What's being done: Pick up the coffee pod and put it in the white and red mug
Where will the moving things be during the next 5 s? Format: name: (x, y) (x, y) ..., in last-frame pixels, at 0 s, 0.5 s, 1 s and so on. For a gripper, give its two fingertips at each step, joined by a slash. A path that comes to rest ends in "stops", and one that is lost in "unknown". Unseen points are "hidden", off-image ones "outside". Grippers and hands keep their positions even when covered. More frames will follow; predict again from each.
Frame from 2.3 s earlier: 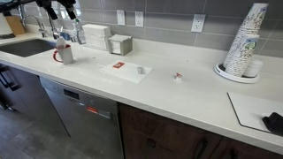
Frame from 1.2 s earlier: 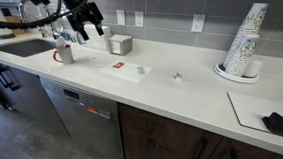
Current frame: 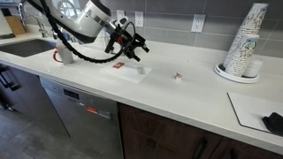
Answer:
small white coffee pod with red lid: (178, 77) (178, 77) (178, 77) (178, 77) (178, 77) (178, 77) (178, 77) (179, 77) (180, 77) (176, 73) (161, 61)
gripper: (148, 51)/(140, 60) (151, 53)/(143, 62) (156, 56)/(148, 64) (169, 64)/(160, 71) (175, 66)/(165, 73) (179, 68)/(170, 75) (182, 68)/(174, 76) (182, 72)/(178, 76) (180, 73)/(180, 74) (179, 71)/(179, 71) (161, 56)/(161, 56)

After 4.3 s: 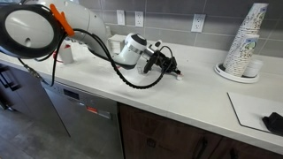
small white coffee pod with red lid: (180, 77) (168, 65) (147, 53) (130, 50) (125, 48) (114, 45) (91, 39) (67, 32) (55, 31) (52, 37) (57, 42)
gripper: (180, 73)/(180, 73) (169, 61)/(169, 61) (148, 50)/(147, 50) (130, 47)/(130, 47) (124, 46)/(124, 46) (114, 40)/(114, 40) (81, 29)/(81, 30) (56, 26)/(56, 26) (54, 27)/(54, 27) (50, 35)/(50, 35) (55, 40)/(55, 40)

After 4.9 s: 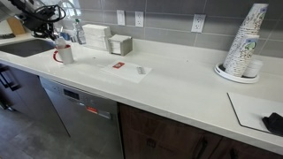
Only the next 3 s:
gripper: (54, 39)/(54, 39) (58, 41)/(58, 41) (60, 40)/(58, 42) (51, 33)/(40, 40) (39, 37)/(17, 40) (45, 42)/(18, 42) unknown

